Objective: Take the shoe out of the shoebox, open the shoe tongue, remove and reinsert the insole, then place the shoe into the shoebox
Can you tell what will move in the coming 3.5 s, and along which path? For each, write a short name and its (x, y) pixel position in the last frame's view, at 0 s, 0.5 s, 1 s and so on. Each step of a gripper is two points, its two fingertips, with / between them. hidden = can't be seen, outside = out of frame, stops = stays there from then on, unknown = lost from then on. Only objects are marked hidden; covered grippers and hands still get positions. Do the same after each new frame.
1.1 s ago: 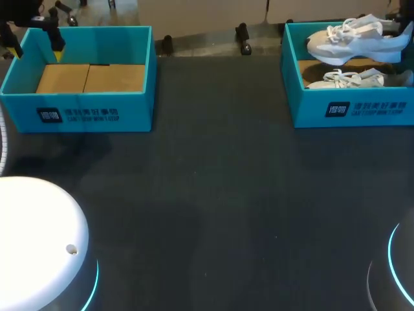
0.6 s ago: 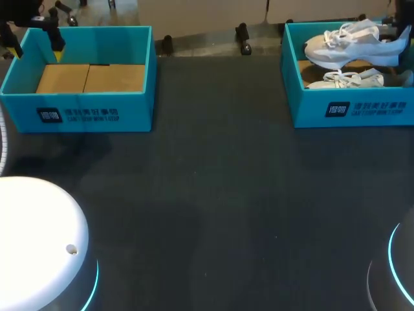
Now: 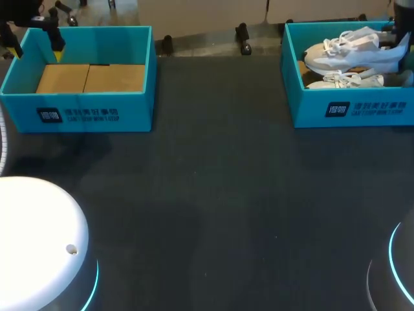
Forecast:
white sneaker: (355, 52) (353, 55) (351, 57) (348, 60) stops
robot's right gripper: (404, 51)/(409, 51) (402, 56)/(406, 55) (398, 57)/(402, 57) (395, 60)/(399, 59) (392, 63)/(396, 63) (388, 65)/(402, 64) (386, 55)/(406, 52) (380, 39)/(411, 37)

